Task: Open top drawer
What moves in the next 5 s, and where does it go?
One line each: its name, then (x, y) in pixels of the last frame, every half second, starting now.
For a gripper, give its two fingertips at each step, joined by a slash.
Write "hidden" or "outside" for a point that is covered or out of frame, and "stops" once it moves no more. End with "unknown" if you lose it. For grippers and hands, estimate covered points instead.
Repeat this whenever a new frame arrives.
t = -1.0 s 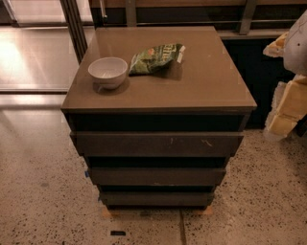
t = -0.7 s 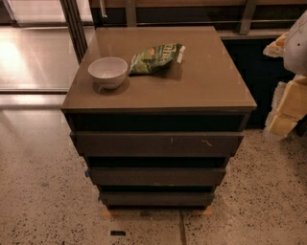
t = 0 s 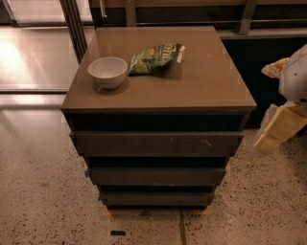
robot gripper with yellow fingers: (255, 153)/(262, 71) (233, 165)/(250, 104) (221, 144)/(237, 111) (227, 130)/(231, 122) (220, 134)/(222, 132) (211, 139)/(212, 137) (206, 132)/(208, 130) (202, 129)/(204, 127) (201, 132)/(203, 130) (198, 131)/(200, 129) (198, 129)/(200, 127)

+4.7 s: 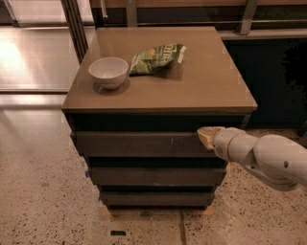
gray top drawer: (156, 132) (156, 132) (156, 132) (156, 133) (157, 135) (157, 139) (157, 143) (157, 147) (157, 153) (157, 160) (156, 162)
robot gripper with yellow fingers: (198, 131)/(200, 129) (198, 128)/(200, 126) (198, 125)/(200, 123) (195, 124)/(197, 123) (193, 128)/(195, 126) (193, 130)/(195, 128) (194, 134)/(196, 133) (196, 141)/(198, 139) (201, 150)/(203, 148) (207, 159)/(208, 157) (211, 158)/(213, 156)

